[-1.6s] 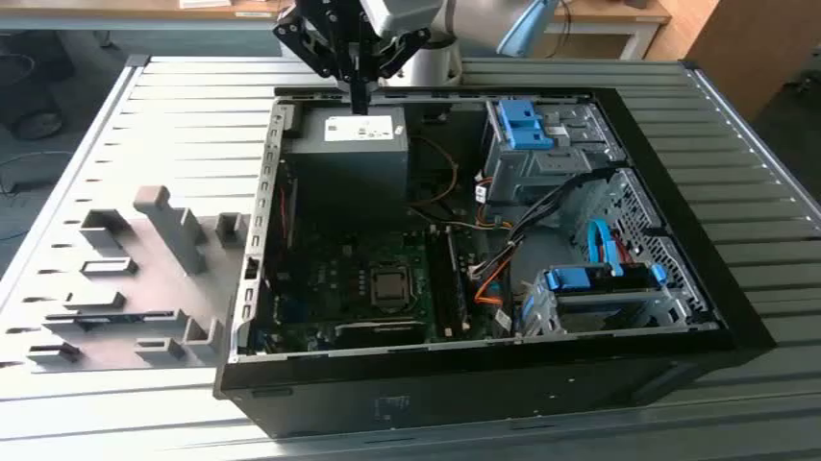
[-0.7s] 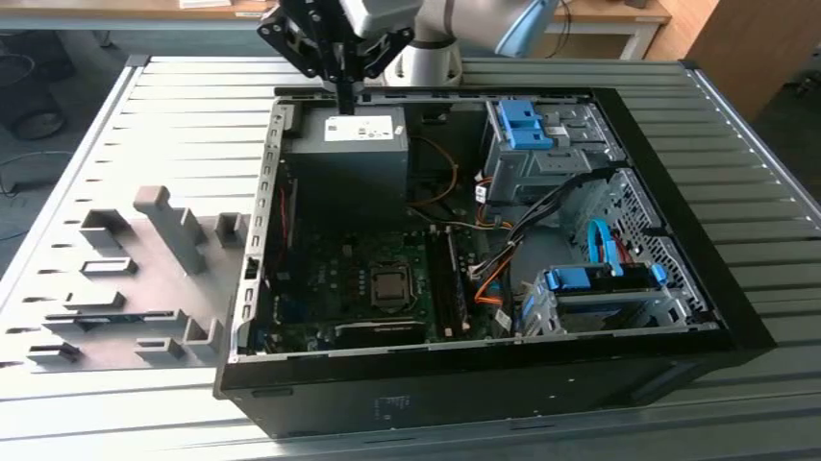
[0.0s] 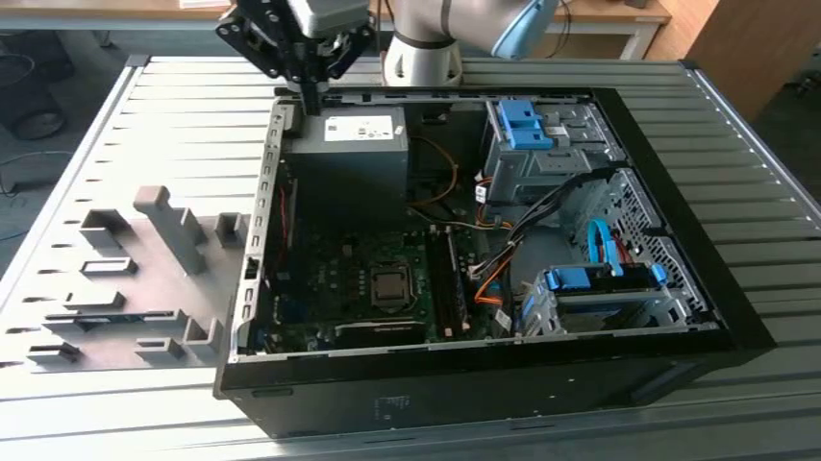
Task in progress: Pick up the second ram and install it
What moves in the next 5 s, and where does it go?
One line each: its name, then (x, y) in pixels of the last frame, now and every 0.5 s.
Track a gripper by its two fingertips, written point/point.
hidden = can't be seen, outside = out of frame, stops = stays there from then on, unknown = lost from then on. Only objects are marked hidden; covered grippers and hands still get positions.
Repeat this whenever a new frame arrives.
gripper: (316, 116)/(316, 116) (293, 117)/(293, 117) (273, 118)/(272, 118) (253, 120)/(252, 120) (234, 121)/(233, 121) (219, 122)/(218, 122) (207, 123)/(207, 123) (198, 123)/(197, 123) (185, 124)/(185, 124) (175, 125)/(174, 125) (164, 126)/(164, 126)

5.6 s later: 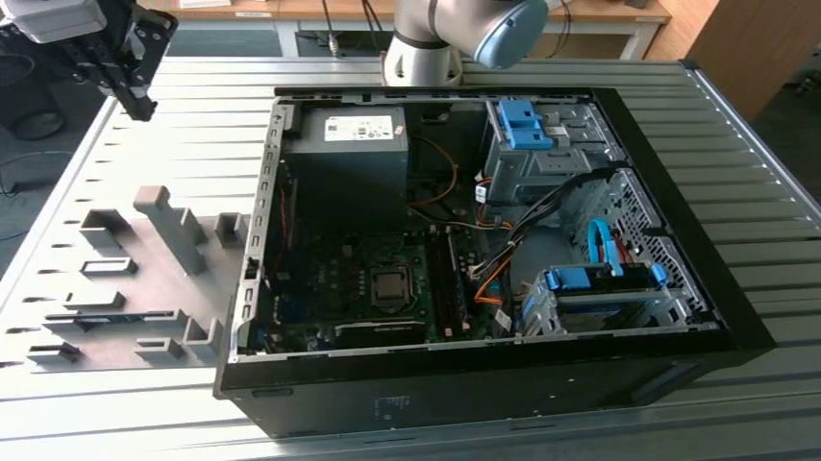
gripper: (149, 127)/(149, 127) (137, 128)/(137, 128) (126, 129)/(126, 129) (115, 130)/(115, 130) (104, 131)/(104, 131) (93, 132)/(92, 132) (83, 132)/(82, 132) (72, 133)/(72, 133) (62, 134)/(61, 134) (52, 135)/(51, 135) (40, 136)/(40, 136)

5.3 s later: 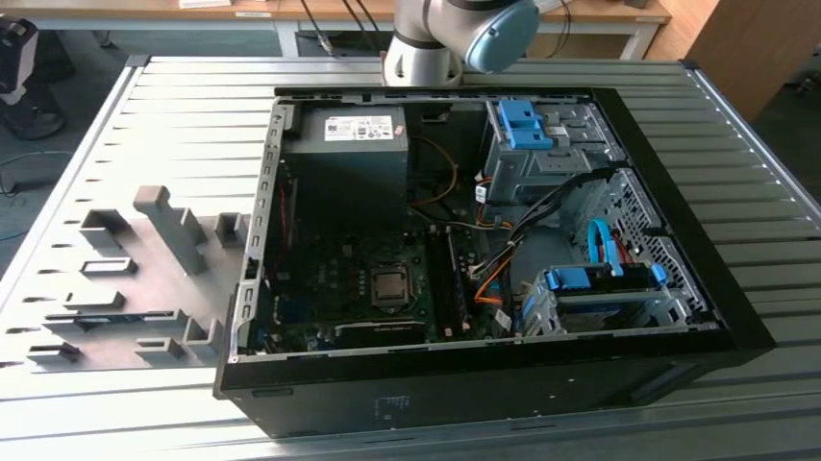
gripper: (34, 137)/(34, 137) (33, 138)/(32, 138) (32, 139)/(31, 139) (28, 147)/(27, 147) (21, 159)/(21, 159) (14, 171)/(13, 171) (10, 181)/(9, 181) (6, 191)/(6, 191) (5, 199)/(4, 199) (4, 205)/(4, 205) (4, 211)/(4, 211)

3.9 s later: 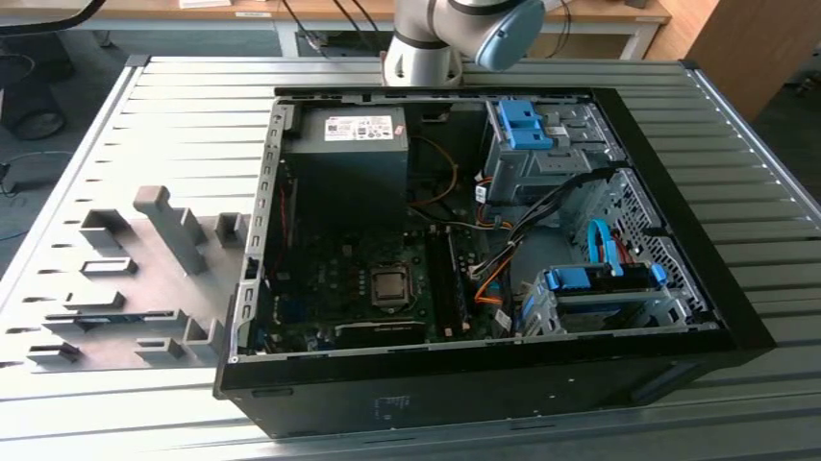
gripper: (5, 197)/(4, 197) (4, 204)/(4, 204) (4, 210)/(4, 210) (5, 215)/(4, 215) (5, 221)/(4, 221) (9, 229)/(9, 229) (16, 235)/(16, 235) (22, 240)/(21, 240) (26, 245)/(25, 245) (30, 250)/(29, 250) (34, 257)/(34, 257)

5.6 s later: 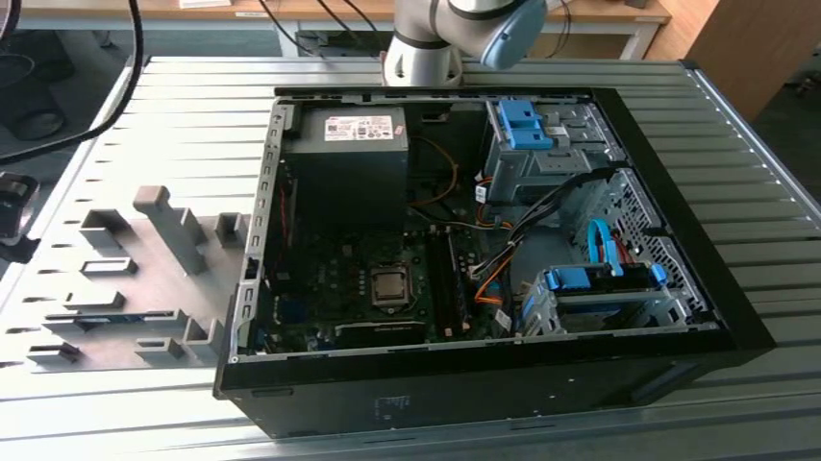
gripper: (38, 270)/(37, 270) (47, 278)/(47, 278) (62, 284)/(61, 284) (74, 288)/(74, 288) (80, 293)/(79, 293) (84, 297)/(84, 297) (89, 301)/(88, 301) (93, 305)/(92, 305) (97, 309)/(97, 309) (105, 312)/(105, 312) (109, 317)/(108, 317)

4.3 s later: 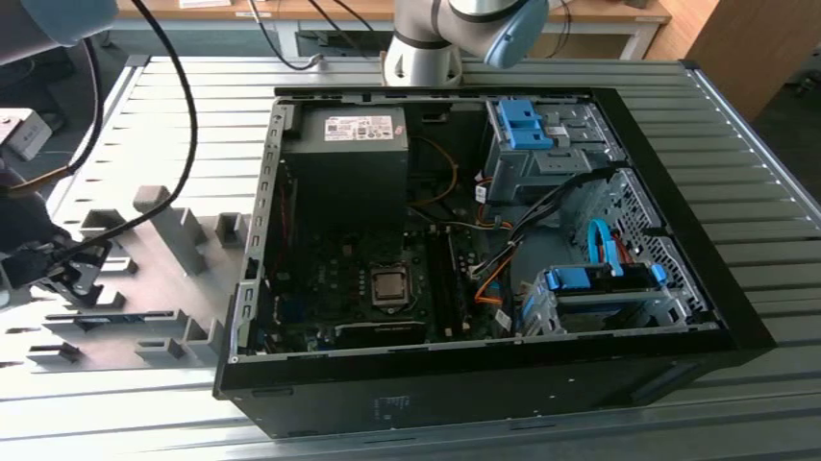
gripper: (102, 311)/(101, 311) (108, 315)/(107, 315) (114, 318)/(113, 318) stops

